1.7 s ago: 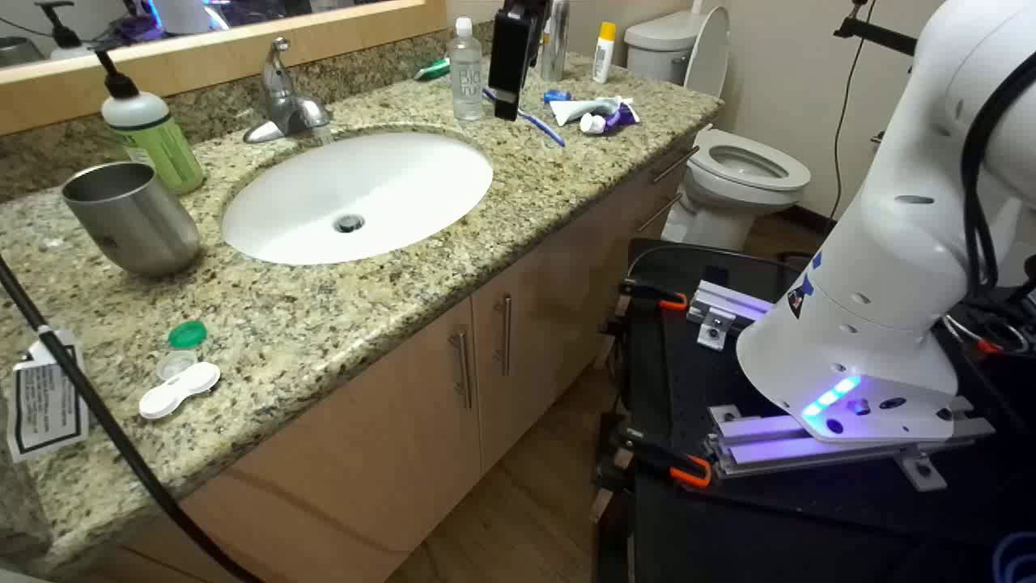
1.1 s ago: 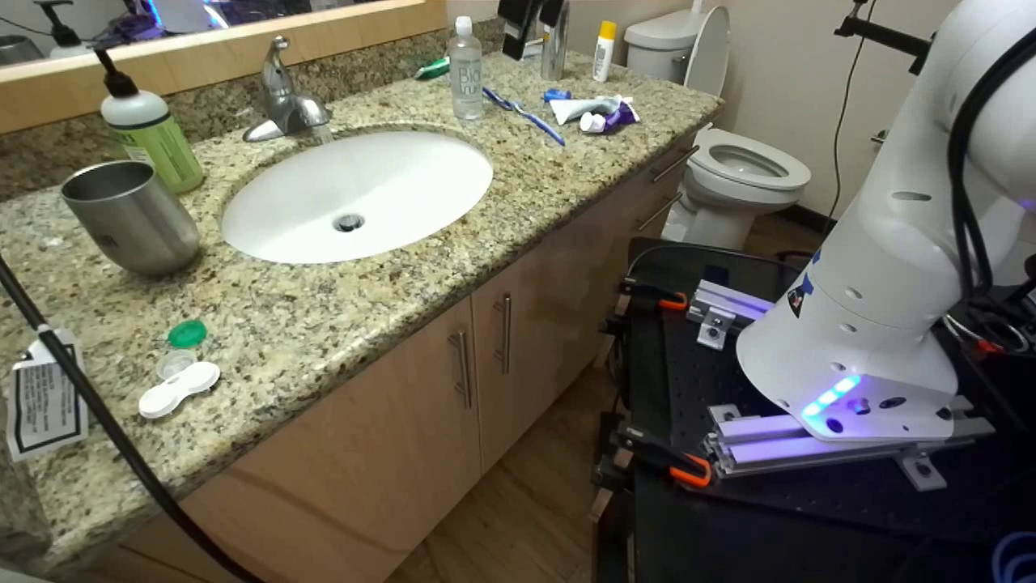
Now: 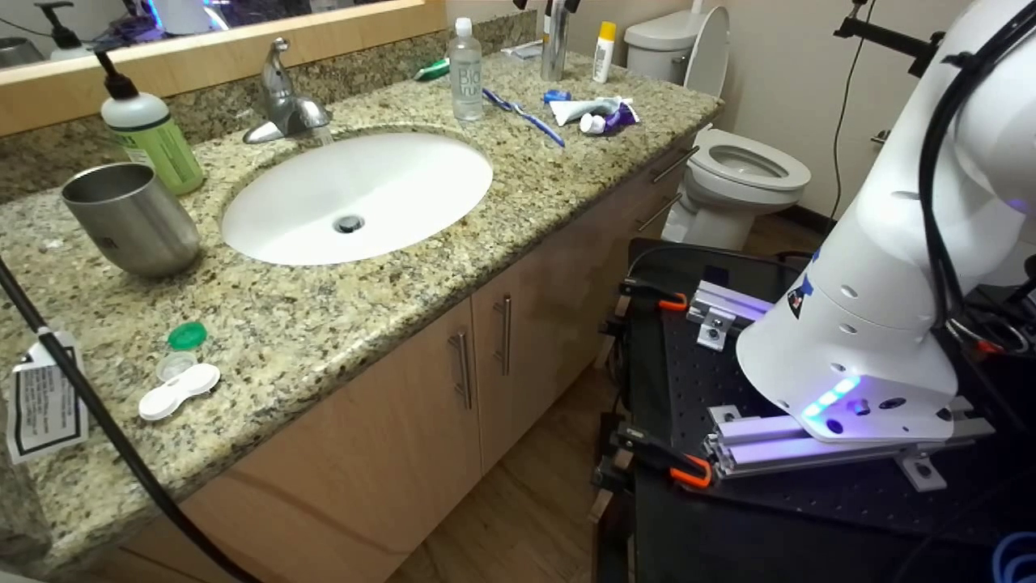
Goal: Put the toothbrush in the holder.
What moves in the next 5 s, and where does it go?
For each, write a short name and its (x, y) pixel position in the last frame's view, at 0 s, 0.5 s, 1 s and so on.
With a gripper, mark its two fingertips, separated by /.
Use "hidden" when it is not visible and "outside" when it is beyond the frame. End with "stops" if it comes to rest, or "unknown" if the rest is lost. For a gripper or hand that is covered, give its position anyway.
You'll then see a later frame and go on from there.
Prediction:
gripper: (567, 7)/(521, 5) (555, 14)/(509, 16) (565, 38)/(519, 42) (566, 45)/(521, 50) (559, 64)/(514, 68) (559, 70)/(515, 74) (554, 77)/(511, 84) (553, 82)/(510, 90) (538, 106)/(497, 117) (550, 107)/(509, 117) (557, 109)/(519, 118)

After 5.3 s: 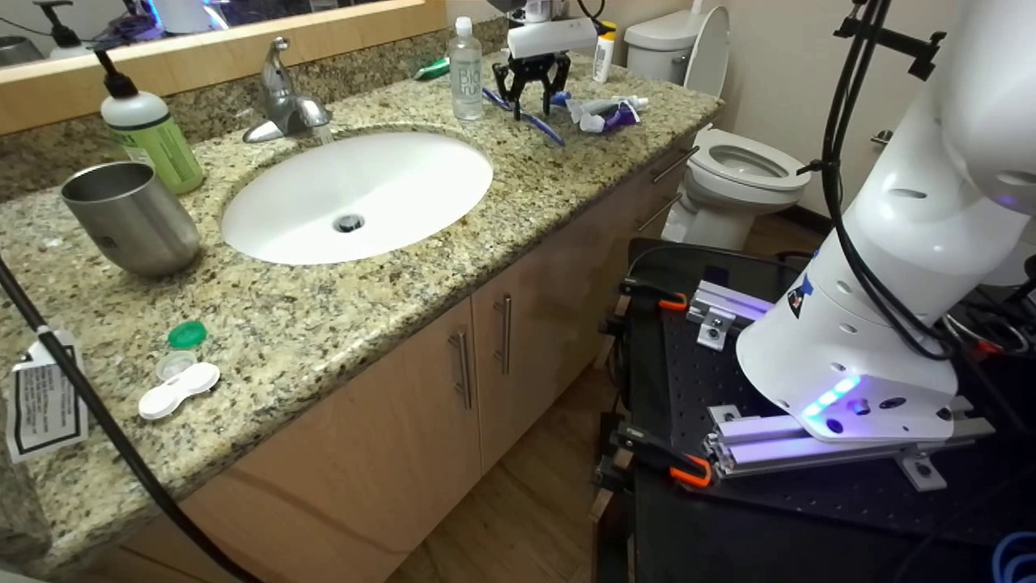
blue toothbrush: (536, 123) (530, 123) (538, 87) (548, 42) (557, 3) hidden hidden hidden hidden hidden hidden
gripper: (546, 111)/(518, 117) (529, 115)/(523, 116) (526, 104)/(523, 104) (558, 40)/(555, 41) outside outside outside outside outside outside outside

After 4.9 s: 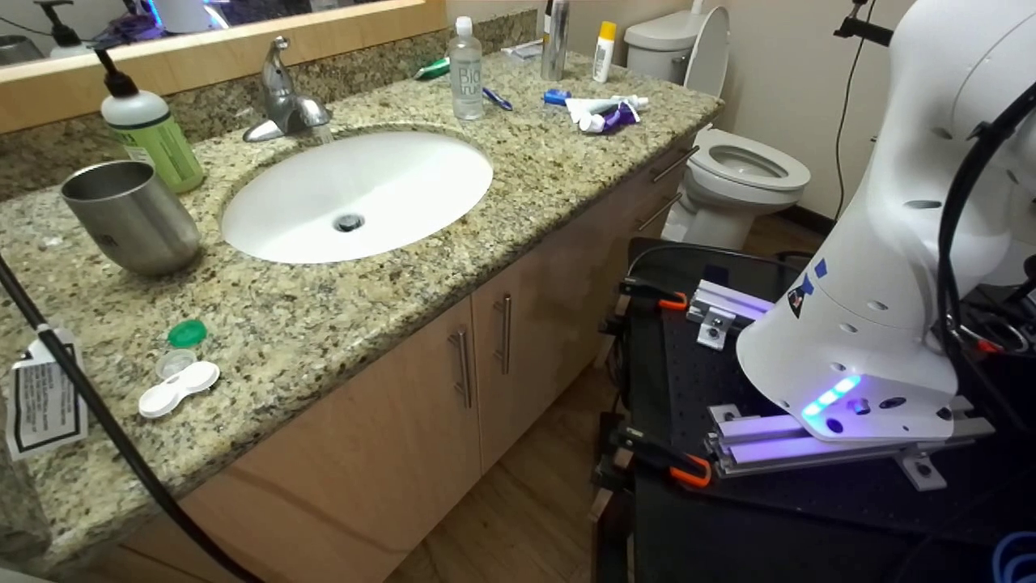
blue toothbrush: hidden hidden (7, 31) (60, 38) (79, 60) (41, 73) (45, 79) (62, 101) (81, 129) (92, 153) (100, 182)
gripper: outside outside outside outside outside outside outside outside (10, 68)/(4, 72) (57, 131)/(51, 135) (81, 118)/(43, 135)

